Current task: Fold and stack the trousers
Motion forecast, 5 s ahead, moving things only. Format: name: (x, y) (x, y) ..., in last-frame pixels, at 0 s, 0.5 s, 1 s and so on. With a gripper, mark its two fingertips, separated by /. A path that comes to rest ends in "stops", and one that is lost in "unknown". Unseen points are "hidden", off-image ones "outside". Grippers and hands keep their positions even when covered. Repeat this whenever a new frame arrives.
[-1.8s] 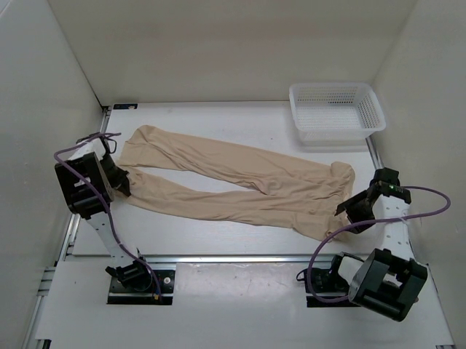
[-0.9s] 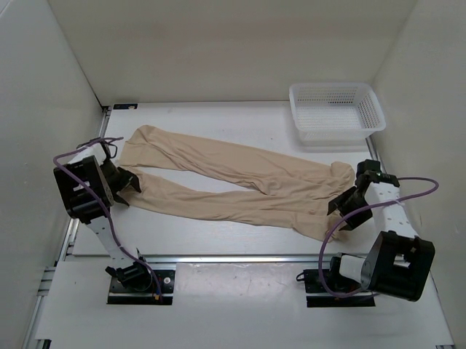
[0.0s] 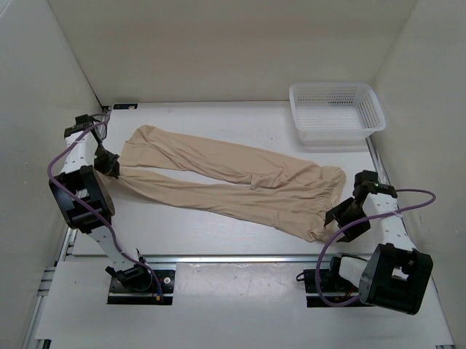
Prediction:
beige trousers: (234, 181) (234, 181) (234, 181) (225, 172) (231, 165) (234, 163) (231, 168) (225, 176) (222, 180) (222, 177) (221, 173)
robot's left gripper: (117, 177)/(117, 177) (117, 178)/(117, 178) (117, 178)/(117, 178) (111, 164)/(111, 164) (117, 137)/(117, 137) (127, 132)/(127, 132) (104, 189)/(119, 174) (117, 207)/(125, 198) (125, 202)/(125, 202) (104, 172)/(104, 172) (91, 156)/(91, 156)
robot's right gripper: (327, 226)/(338, 240) (315, 229)/(324, 242) (319, 234)/(320, 236) (349, 202)/(349, 202) (357, 183)/(357, 183) (356, 171)/(356, 171) (362, 196)/(362, 196) (360, 201)/(360, 201) (360, 200)/(360, 200) (362, 198)/(362, 198) (375, 192)/(375, 192)

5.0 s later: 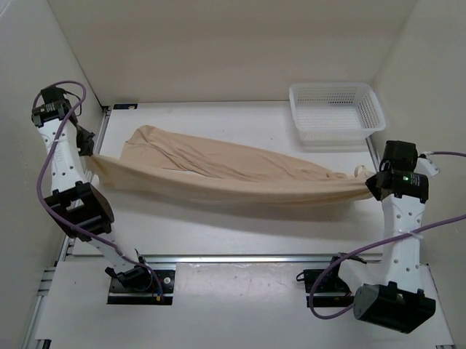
beige trousers: (221, 173) (228, 170) (234, 167) (233, 167) (225, 171) (227, 172) (237, 170) (242, 169) (242, 169) (245, 167) (247, 166)
robot's left gripper: (89, 154)/(89, 154) (97, 136)/(97, 136) (113, 121)/(113, 121) (120, 119)/(120, 119) (88, 129)/(88, 129) (112, 116)/(112, 116) (132, 111)/(148, 98) (116, 141)/(132, 129) (133, 162)/(148, 151) (142, 150)/(142, 150) (129, 135)/(129, 135)
robot's right gripper: (377, 191)/(377, 191) (379, 188)/(379, 188) (375, 181)/(375, 181) (378, 182)/(378, 182) (381, 203)/(381, 203) (376, 202)/(376, 202) (362, 176)/(374, 188) (354, 196)/(369, 211) (332, 205)/(343, 222) (339, 203)/(340, 205) (359, 174)/(359, 174)

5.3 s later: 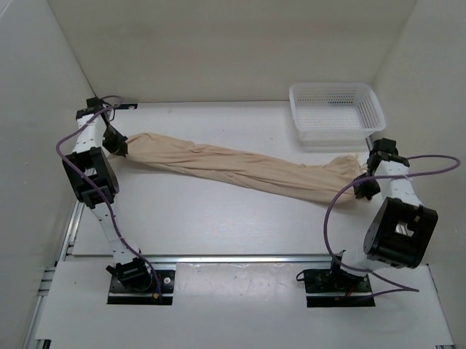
beige trousers: (243, 169) (245, 182) (246, 184) (249, 184) (260, 185) (273, 188) stops
robot's left gripper: (126, 155)/(126, 155) (108, 185)/(123, 169) (119, 194)/(132, 179) (120, 174)/(120, 174) (145, 123)/(145, 123) (225, 196)/(249, 200) (220, 175)/(239, 175) (233, 193)/(247, 194) (248, 163)/(248, 163) (270, 202)/(288, 207) (227, 164)/(229, 164)
robot's right gripper: (359, 196)/(359, 196) (362, 187)/(373, 202) (367, 175)/(378, 192) (365, 175)/(377, 192) (364, 174)/(376, 191) (364, 174)/(376, 191) (360, 173)/(373, 190) (360, 173)/(372, 190) (359, 173)/(372, 189) stops

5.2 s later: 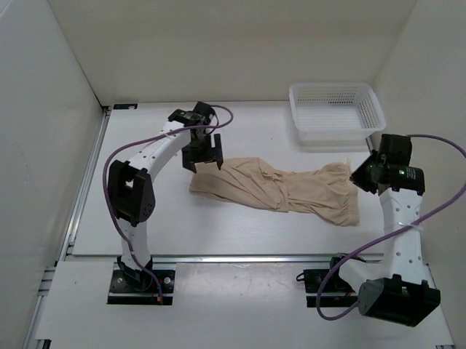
beige trousers: (276, 188) (276, 188) (276, 188) (276, 188) (273, 187) (271, 187) (269, 186) (243, 182) (220, 180) stops
robot's left gripper: (197, 172)/(219, 168) (183, 180)/(202, 176) (194, 180)/(194, 180) (194, 180)/(194, 180) (187, 175)/(187, 175) (173, 179)/(191, 173) (190, 173)/(193, 172) (170, 166)/(170, 166) (158, 152)/(175, 146) (162, 158)/(163, 157) (150, 168)/(172, 162)
robot's right gripper: (352, 178)/(354, 180) (274, 178)/(293, 179) (273, 187)/(285, 188) (278, 193)/(278, 193) (266, 175)/(266, 175) (267, 182)/(286, 183) (304, 157)/(323, 163) (326, 169)/(345, 178) (324, 169)/(344, 178) (323, 170)/(342, 178) (311, 176)/(330, 184)

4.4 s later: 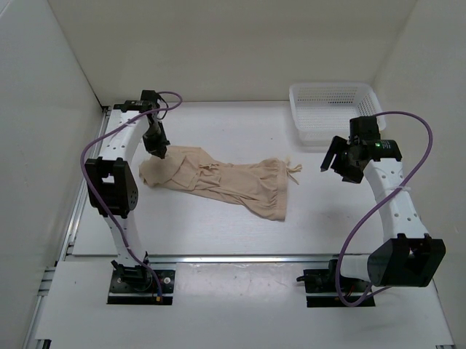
beige trousers: (220, 180) (220, 180) (220, 180) (220, 180) (220, 180) (223, 178) (230, 185) (231, 186) (231, 186) (240, 172) (248, 159)
robot's left gripper: (163, 157)/(163, 157) (150, 166)/(172, 159) (153, 174)/(174, 167) (152, 174)/(173, 168) (165, 175)/(166, 175) (160, 157)/(161, 157) (141, 170)/(158, 160) (210, 165)/(231, 162) (227, 173)/(227, 173) (192, 123)/(192, 123) (117, 101)/(117, 101)
robot's right gripper: (323, 170)/(342, 178) (319, 171)/(338, 180) (277, 204)/(296, 209) (274, 204)/(293, 208) (278, 208)/(286, 210) (291, 205)/(291, 205) (314, 202)/(324, 207) (313, 177)/(322, 181) (299, 170)/(306, 173) (327, 148)/(327, 148) (368, 153)/(368, 153)

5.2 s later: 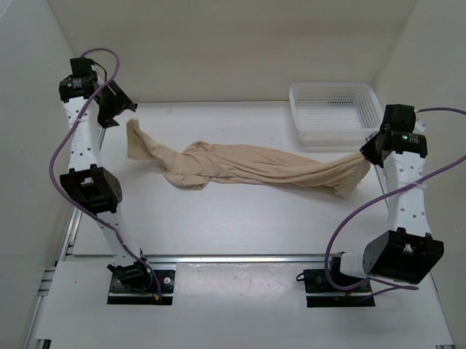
beige trousers: (247, 164) (247, 167) (247, 167) (246, 168) (253, 138) (244, 181) stops
robot's left gripper: (119, 123)/(134, 110) (166, 165)/(184, 157) (139, 157)/(150, 149) (152, 146)/(152, 146) (109, 92)/(109, 92) (122, 175)/(131, 165) (124, 180)/(139, 167) (128, 188)/(139, 178) (133, 187)/(133, 187) (125, 160)/(125, 160) (124, 152)/(124, 152)
robot's right gripper: (368, 157)/(368, 157) (365, 167)/(365, 167) (360, 168)/(360, 168) (357, 165)/(357, 165) (378, 125)/(378, 125) (369, 183)/(377, 193) (334, 202)/(339, 209) (333, 196)/(339, 203) (340, 198)/(348, 211) (330, 214)/(339, 227) (334, 217)/(334, 217)

